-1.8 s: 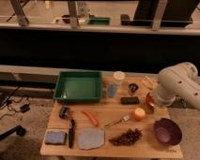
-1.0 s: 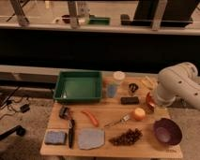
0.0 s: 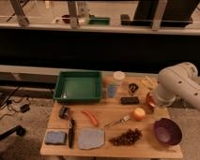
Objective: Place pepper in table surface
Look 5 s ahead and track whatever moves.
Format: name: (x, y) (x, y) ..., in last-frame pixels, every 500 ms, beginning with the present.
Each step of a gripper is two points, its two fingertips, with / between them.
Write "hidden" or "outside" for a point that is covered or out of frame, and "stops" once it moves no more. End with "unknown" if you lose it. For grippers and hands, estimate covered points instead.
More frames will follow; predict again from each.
robot's right gripper: (156, 117)/(150, 94) (156, 117)/(150, 94) (156, 117)/(150, 94) (155, 117)/(151, 94) (146, 112)/(148, 91) (134, 108)/(139, 88) (125, 107)/(130, 88) (118, 107)/(122, 88) (115, 108)/(118, 88) (115, 108)/(118, 89) (112, 111)/(116, 91)

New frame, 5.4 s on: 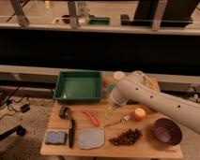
robot's right gripper: (106, 116)/(109, 95) (99, 123)/(102, 102) (96, 123)/(99, 102) (92, 125)/(98, 104) (87, 130)/(92, 109) (87, 126)/(95, 107) (91, 124)/(99, 106) (90, 127)/(97, 109) (88, 127)/(95, 109) (88, 126)/(96, 108) (89, 126)/(96, 109)

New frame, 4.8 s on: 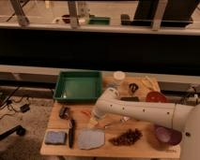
red chili pepper: (91, 118) (91, 117) (90, 117) (89, 117) (88, 109) (86, 104) (86, 106) (87, 110) (89, 115) (90, 118) (89, 119)
robot's right gripper: (89, 126)/(96, 108) (90, 124)/(96, 111) (92, 122)/(95, 114) (93, 117)/(94, 115) (93, 110)/(94, 108) (93, 105)/(93, 103) (92, 107)/(93, 105) (93, 111)/(94, 109) (95, 116)/(96, 114) (95, 117)/(95, 115) (94, 118)/(95, 116)

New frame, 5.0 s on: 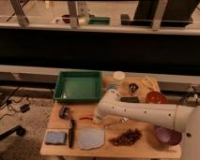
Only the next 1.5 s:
robot's right gripper: (94, 118)/(95, 116) (93, 122)/(96, 112) (92, 126)/(98, 108) (92, 127)/(98, 108)

